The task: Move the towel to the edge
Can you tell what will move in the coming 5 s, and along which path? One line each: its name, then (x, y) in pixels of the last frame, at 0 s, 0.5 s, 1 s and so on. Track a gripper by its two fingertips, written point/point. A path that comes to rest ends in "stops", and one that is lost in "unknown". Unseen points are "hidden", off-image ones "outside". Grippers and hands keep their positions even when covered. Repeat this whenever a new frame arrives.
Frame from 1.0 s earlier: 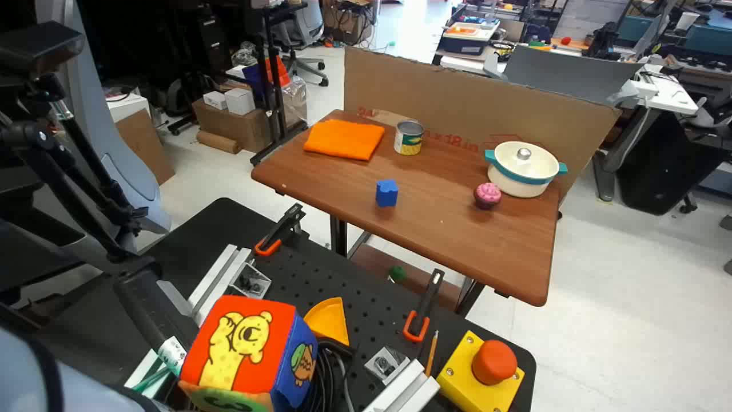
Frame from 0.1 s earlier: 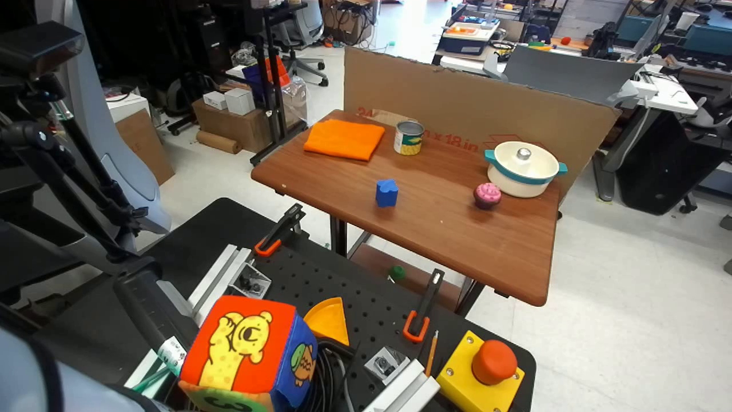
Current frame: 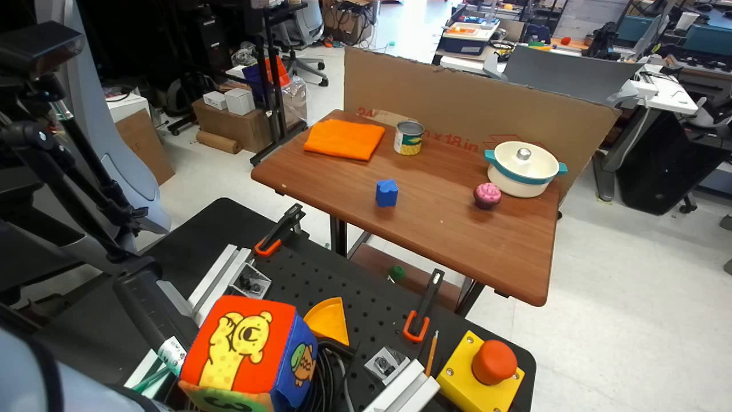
orange folded towel: (344, 140) (344, 140) (344, 140) (344, 140) (344, 140) (344, 140) (344, 140) (337, 147) (318, 166) (310, 171) (297, 172)
gripper: (255, 30)/(194, 9) outside (349, 8)/outside (378, 55)/(334, 48) (385, 96)/(348, 88) (371, 123)/(338, 116) (367, 144)/(336, 138) (361, 159)/(330, 152) (343, 182)/(307, 176) (338, 183)/(302, 178) (323, 176)/(285, 170)

